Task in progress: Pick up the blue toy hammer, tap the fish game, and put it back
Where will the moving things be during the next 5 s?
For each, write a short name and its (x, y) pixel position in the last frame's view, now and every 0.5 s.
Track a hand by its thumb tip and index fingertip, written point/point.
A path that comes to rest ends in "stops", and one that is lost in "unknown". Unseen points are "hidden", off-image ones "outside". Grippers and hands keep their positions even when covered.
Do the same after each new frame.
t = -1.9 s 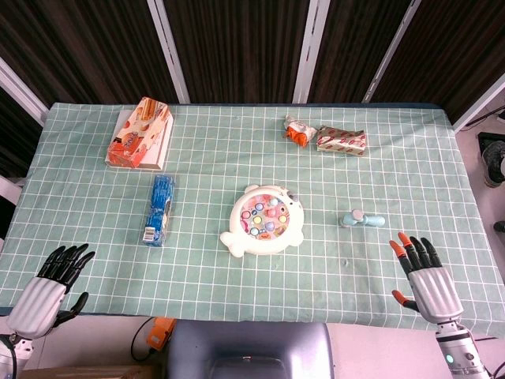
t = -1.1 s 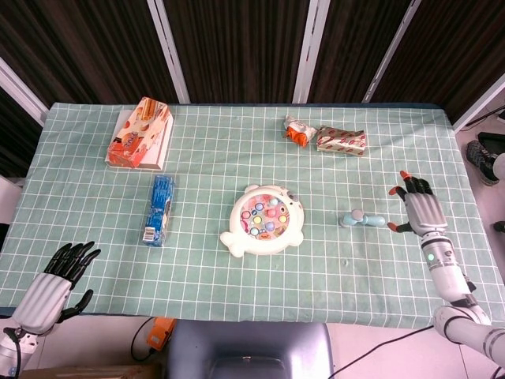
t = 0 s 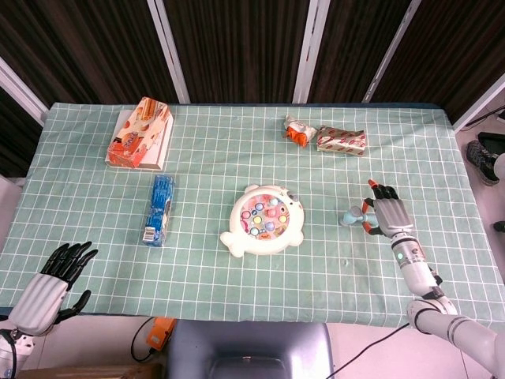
blue toy hammer: (361, 218) (361, 219) (361, 219) (362, 219) (363, 218) (364, 218) (364, 218) (363, 214) (342, 209) (304, 211) (289, 216)
right robot hand: (365, 223)/(364, 211) (362, 222)/(362, 211) (362, 222)/(362, 211) (362, 222)/(362, 212) (363, 221)/(364, 212) (363, 222)/(366, 213) (363, 222)/(367, 213) (362, 219)/(367, 210) (342, 213)/(347, 204) (302, 219)/(301, 207) (285, 224)/(282, 211)

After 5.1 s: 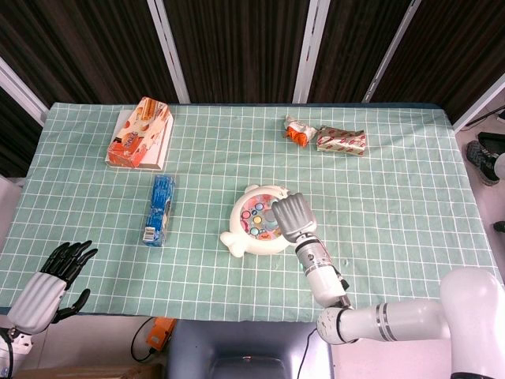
blue toy hammer: (287, 217) (289, 217) (290, 214) (289, 208) (291, 208) (293, 208) (295, 205) (327, 202) (368, 212) (361, 217) (361, 217)
right robot hand: (282, 225)/(279, 212) (283, 225)/(279, 212) (284, 221)/(281, 209) (282, 216)/(280, 203) (283, 214)/(281, 202) (284, 215)/(282, 202) (287, 212)/(284, 199) (324, 209)/(320, 196) (365, 217)/(365, 204) (357, 223)/(357, 209) (357, 223)/(357, 210)

